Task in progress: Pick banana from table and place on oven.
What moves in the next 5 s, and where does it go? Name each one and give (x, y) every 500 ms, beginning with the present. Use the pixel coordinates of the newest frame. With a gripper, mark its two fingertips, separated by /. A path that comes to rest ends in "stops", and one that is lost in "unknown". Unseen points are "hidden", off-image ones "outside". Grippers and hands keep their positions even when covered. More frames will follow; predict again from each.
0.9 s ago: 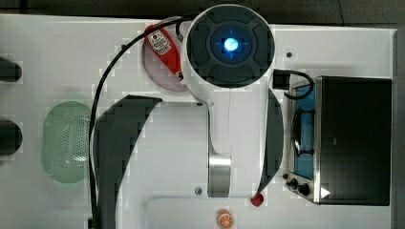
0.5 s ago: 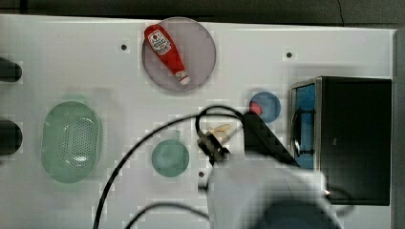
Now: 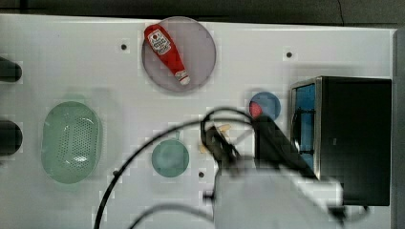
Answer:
peeled yellow toy banana: (214, 139) (214, 139) (214, 139) (214, 139) hidden (212, 139) (218, 139) (255, 135) hidden hidden hidden
gripper: (248, 177)/(218, 138) (232, 140)/(212, 115) (223, 147)/(206, 126) (224, 144)/(208, 124) (217, 138)/(208, 128) (217, 141)/(210, 132) (225, 136)/(215, 125) (272, 132)/(261, 114) (347, 139)/(336, 125) (376, 160)/(363, 148) (388, 158)/(358, 137)

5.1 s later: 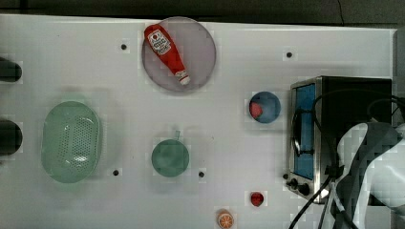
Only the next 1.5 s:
gripper: (393, 157)/(361, 135) (363, 150)/(330, 126) (264, 129)/(231, 100) (227, 143)/(195, 112)

